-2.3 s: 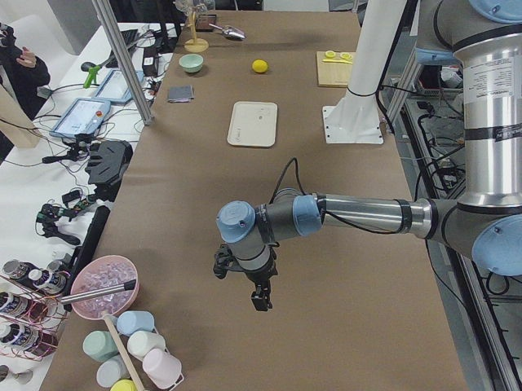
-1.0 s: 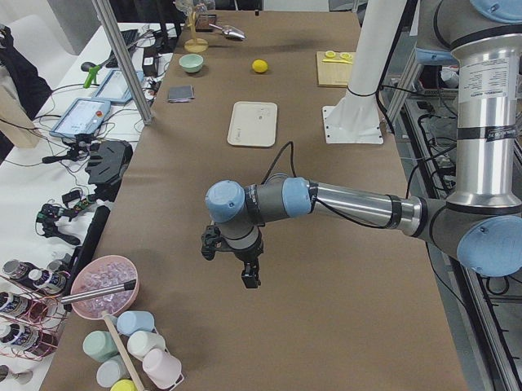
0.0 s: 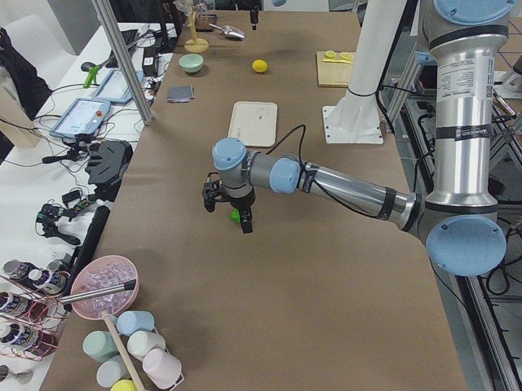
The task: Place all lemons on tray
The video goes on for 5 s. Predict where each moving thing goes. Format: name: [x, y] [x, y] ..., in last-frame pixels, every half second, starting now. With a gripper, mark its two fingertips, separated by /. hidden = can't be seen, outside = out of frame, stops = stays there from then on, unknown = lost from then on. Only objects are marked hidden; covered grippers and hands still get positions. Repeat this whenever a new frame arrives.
green lime: [239, 216] [239, 216] [239, 216] [239, 216] [239, 217] [239, 218] [239, 210] [233, 192] [228, 173] [228, 148] [233, 129]
left gripper: [247, 233]/[248, 226] [246, 230]/[246, 222] [244, 227]/[244, 218] [242, 224]/[242, 213] [240, 224]/[240, 214] [237, 223]/[238, 215] [237, 216]/[238, 207] [232, 197]/[233, 188] [226, 178]/[228, 170] [227, 153]/[229, 145] [232, 133]/[233, 126]
right gripper: [254, 30]/[254, 26] [255, 40]/[255, 36] [256, 51]/[256, 47] [256, 61]/[256, 57] [257, 64]/[257, 60] [257, 68]/[258, 63] [258, 70]/[258, 64] [257, 69]/[257, 63] [256, 67]/[256, 62] [255, 69]/[255, 63] [255, 77]/[256, 71]

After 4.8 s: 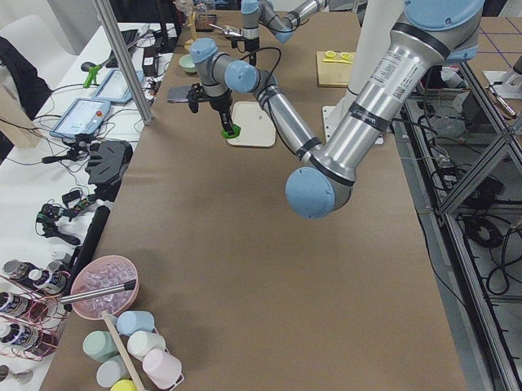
green lime: [231, 131] [236, 126] [240, 120] [245, 118] [247, 124] [249, 129] stops
left gripper: [230, 135]/[232, 128] [235, 130]/[236, 123] [241, 124]/[241, 117] [245, 121]/[245, 115] [248, 127]/[247, 121] [249, 132]/[249, 126] [246, 135]/[246, 129] [243, 137]/[243, 132] [234, 172]/[234, 166] [221, 227]/[222, 221] [211, 275]/[213, 270]
right gripper: [254, 72]/[254, 66] [257, 84]/[257, 78] [260, 97]/[260, 90] [261, 106]/[261, 100] [260, 106]/[260, 100] [258, 103]/[258, 97] [258, 87]/[260, 82] [258, 71]/[263, 66] [262, 58]/[266, 54] [268, 48]/[271, 45] [273, 40]/[275, 37]

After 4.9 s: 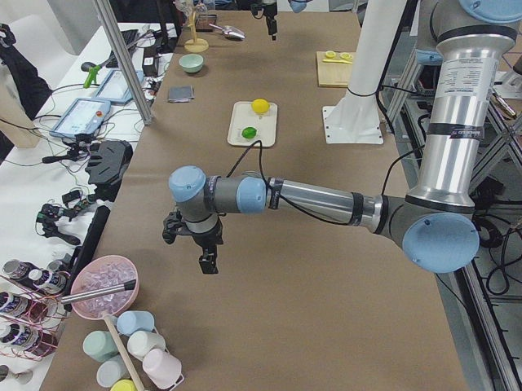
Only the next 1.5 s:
left gripper: [210, 274]/[211, 268] [218, 283]/[220, 278] [226, 293]/[230, 289] [235, 302]/[239, 299]

